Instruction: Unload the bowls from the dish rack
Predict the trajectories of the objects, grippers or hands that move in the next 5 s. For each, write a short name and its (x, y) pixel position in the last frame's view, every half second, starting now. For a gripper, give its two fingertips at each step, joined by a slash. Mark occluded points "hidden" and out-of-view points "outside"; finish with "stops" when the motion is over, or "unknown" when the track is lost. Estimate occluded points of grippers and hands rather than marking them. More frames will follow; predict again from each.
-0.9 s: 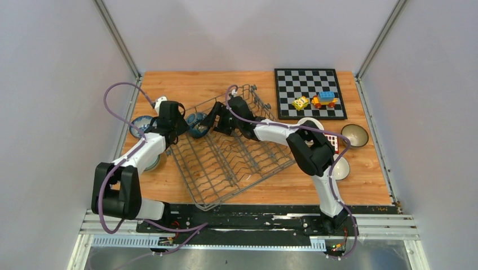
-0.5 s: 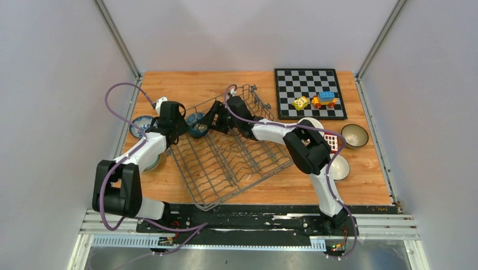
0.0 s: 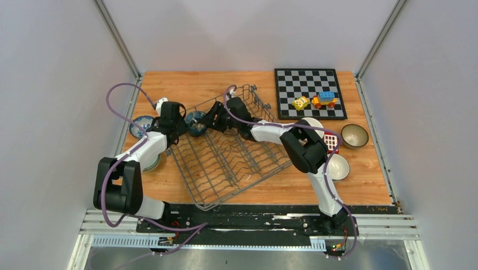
dark blue bowl: (196, 124) (194, 122) (193, 119) (192, 119) (190, 122) (188, 124) (195, 126) (200, 130) (203, 136) stops
robot's left gripper: (177, 131)/(185, 127) (177, 132)/(184, 127) (178, 132)/(185, 128) (177, 131)/(184, 127) (172, 126)/(179, 122) (163, 118)/(172, 111) (164, 120)/(176, 111) (174, 124)/(188, 115) (180, 141)/(192, 133) (186, 146)/(191, 142) (190, 147)/(194, 144)
robot's right gripper: (199, 122)/(206, 126) (197, 120)/(202, 122) (195, 119)/(197, 120) (192, 118)/(193, 118) (190, 118)/(190, 118) (189, 118)/(189, 118) (194, 118)/(194, 118) (203, 122)/(203, 122) (204, 128)/(204, 128) (204, 132)/(204, 132) (204, 135)/(205, 135)

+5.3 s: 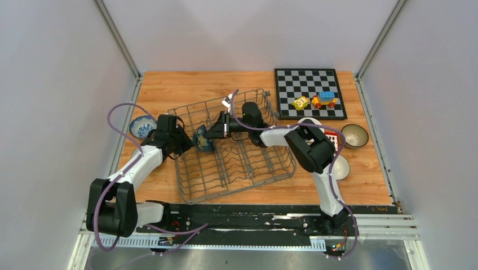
dark blue bowl: (203, 139) (204, 141) (209, 141) (268, 155) (326, 168) (321, 169) (316, 186) (312, 190) (309, 190) stops
robot's left gripper: (191, 147)/(195, 144) (191, 146)/(195, 143) (177, 132)/(185, 125) (164, 123)/(177, 114) (191, 125)/(205, 122) (186, 132)/(200, 127) (186, 139)/(200, 135) (184, 143)/(199, 138) (183, 144)/(198, 140) stops
robot's right gripper: (203, 137)/(204, 137) (201, 140)/(201, 140) (199, 136)/(199, 136) (228, 115)/(228, 115) (301, 159)/(301, 158) (308, 174)/(308, 174) (299, 186)/(299, 186) (296, 189)/(296, 189) (293, 188)/(293, 188) (285, 189)/(296, 187) (280, 176)/(294, 169)

